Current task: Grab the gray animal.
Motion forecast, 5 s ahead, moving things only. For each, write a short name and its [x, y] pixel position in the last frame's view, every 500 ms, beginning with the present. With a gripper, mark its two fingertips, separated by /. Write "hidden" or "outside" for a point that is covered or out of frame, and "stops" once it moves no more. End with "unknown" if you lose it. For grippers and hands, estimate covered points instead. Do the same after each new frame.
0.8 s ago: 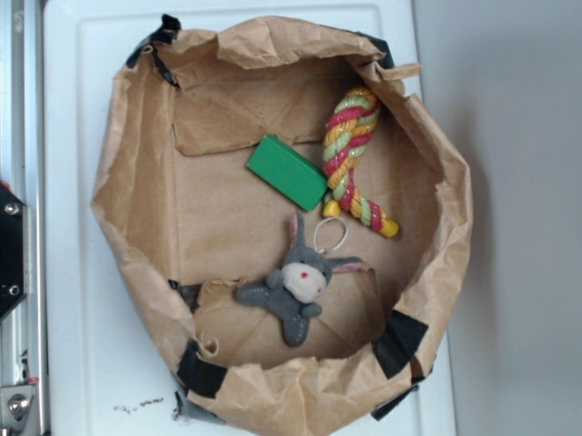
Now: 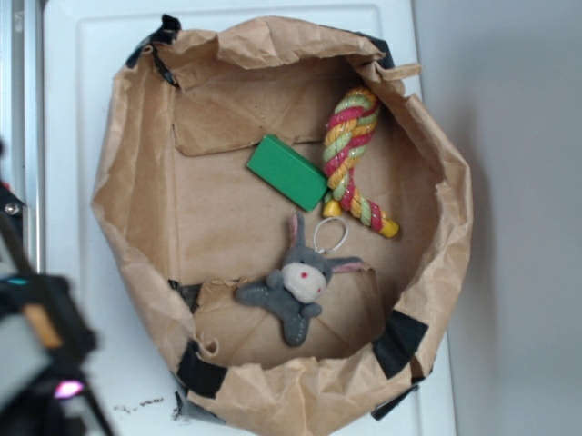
gray plush bunny: [296, 284] [296, 284] [296, 284] [296, 284] [296, 284] [296, 284] hidden [315, 302] stops
robot's right gripper: [24, 286]/[72, 421] [106, 321]/[188, 427] [151, 306]/[230, 401] [259, 254]/[335, 328] [249, 271]/[314, 331] [288, 311]/[353, 360] [304, 324]/[340, 354] [281, 288]/[306, 308] [268, 290]/[328, 327] [282, 320]/[357, 360] [309, 317]/[381, 350]

